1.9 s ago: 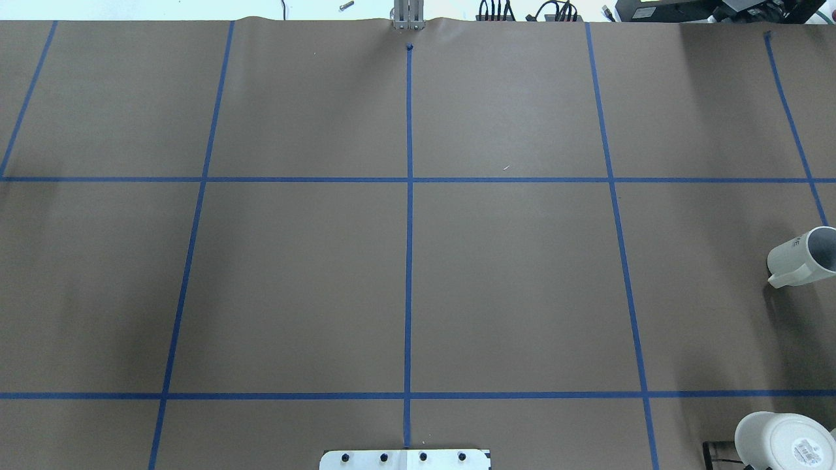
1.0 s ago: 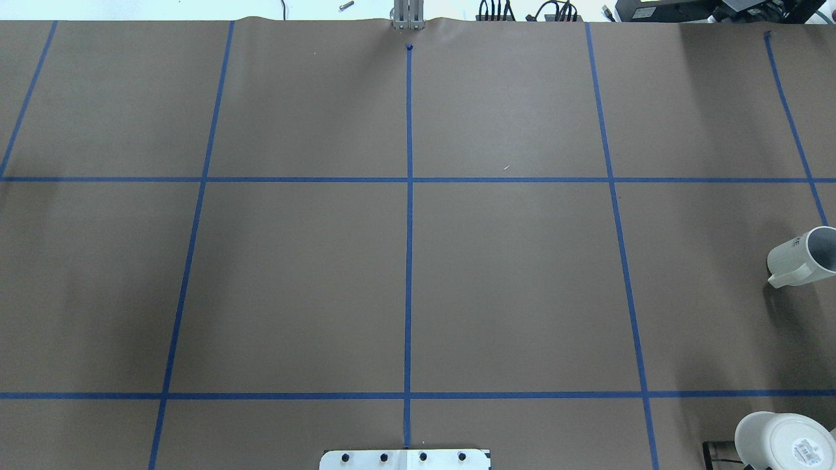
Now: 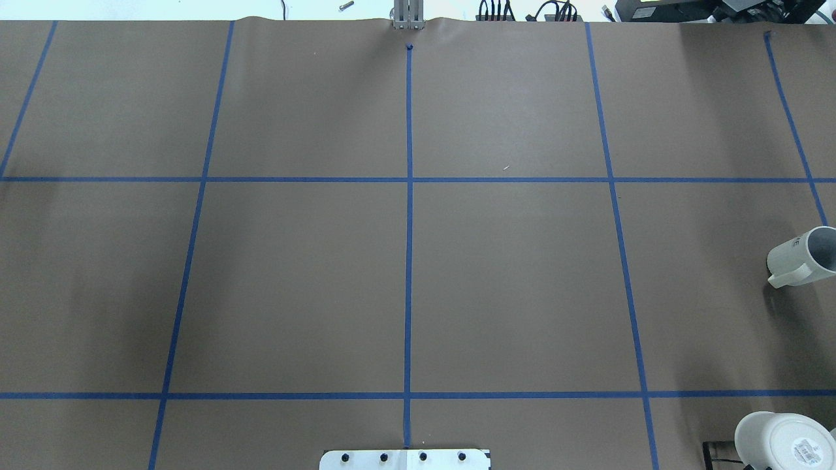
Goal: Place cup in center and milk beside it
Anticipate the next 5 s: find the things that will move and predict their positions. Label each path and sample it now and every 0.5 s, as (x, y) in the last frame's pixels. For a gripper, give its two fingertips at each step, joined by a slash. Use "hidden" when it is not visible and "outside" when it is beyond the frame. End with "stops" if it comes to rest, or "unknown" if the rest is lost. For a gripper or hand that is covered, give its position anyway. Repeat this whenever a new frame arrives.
white mug with handle: (805, 256) (805, 256) (805, 256) (802, 256) (743, 216) (570, 176) (433, 147) (410, 152) stops
robot's right gripper: outside outside (834, 255)/outside (830, 255)/outside (778, 209)/(780, 208) (580, 170)/(582, 170) (458, 143)/(460, 143) (432, 147)/(435, 147) (423, 152)/(435, 150) (412, 115)/(458, 115) (473, 114)/(520, 117)

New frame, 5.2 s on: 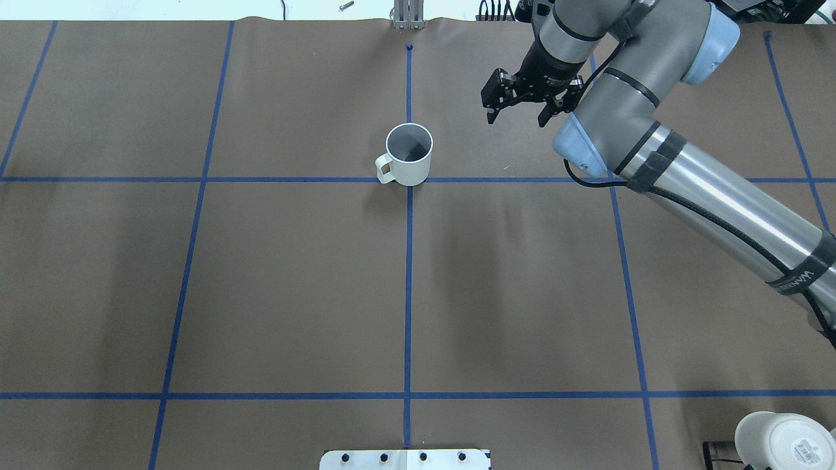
robot's right gripper: (492, 121)/(538, 124) (567, 122)/(614, 126) (610, 128)/(659, 132) (616, 128)/(666, 133) (618, 128)/(668, 132) (619, 130)/(669, 134) (620, 131)/(670, 135) (620, 132)/(670, 136) (620, 133)/(670, 137) (623, 132)/(672, 136) (642, 123)/(693, 129)

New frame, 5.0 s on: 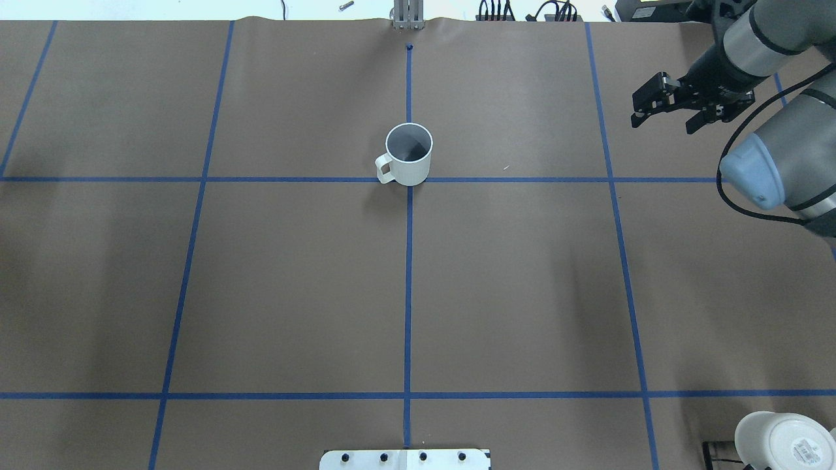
blue and white milk carton: hidden (36, 131) (189, 112) (316, 117) (356, 110) (359, 115) stops
robot's left gripper: outside outside/(14, 94) (171, 93)/(203, 89) (307, 92)/(337, 90) (342, 96)/(370, 96) (346, 103)/(375, 103) (327, 88)/(379, 87) (208, 112)/(262, 110) (12, 139)/(66, 152) outside outside
robot's right gripper: (637, 124)/(688, 129) (717, 138)/(773, 143) (749, 157)/(806, 160) (762, 168)/(820, 168) (764, 170)/(822, 171) (764, 171)/(822, 172) (763, 168)/(820, 169) (764, 167)/(821, 168) (795, 165)/outside (820, 171)/outside (820, 174)/outside

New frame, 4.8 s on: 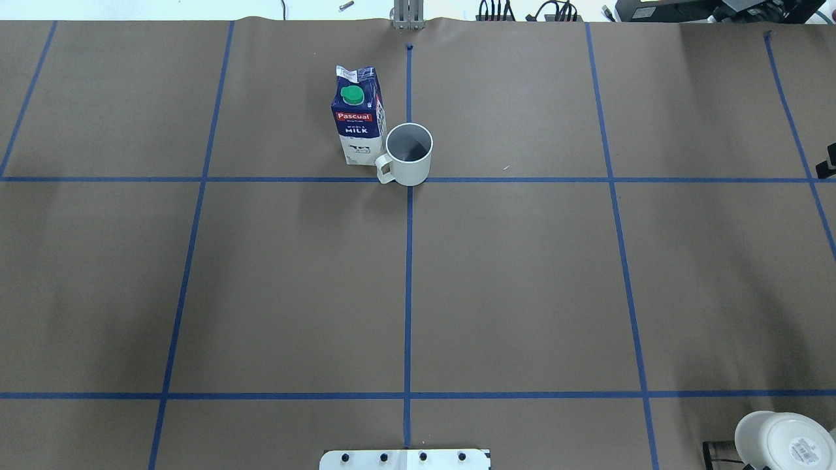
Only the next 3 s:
robot's right gripper: (821, 173)/outside (822, 178)/outside outside outside outside outside outside

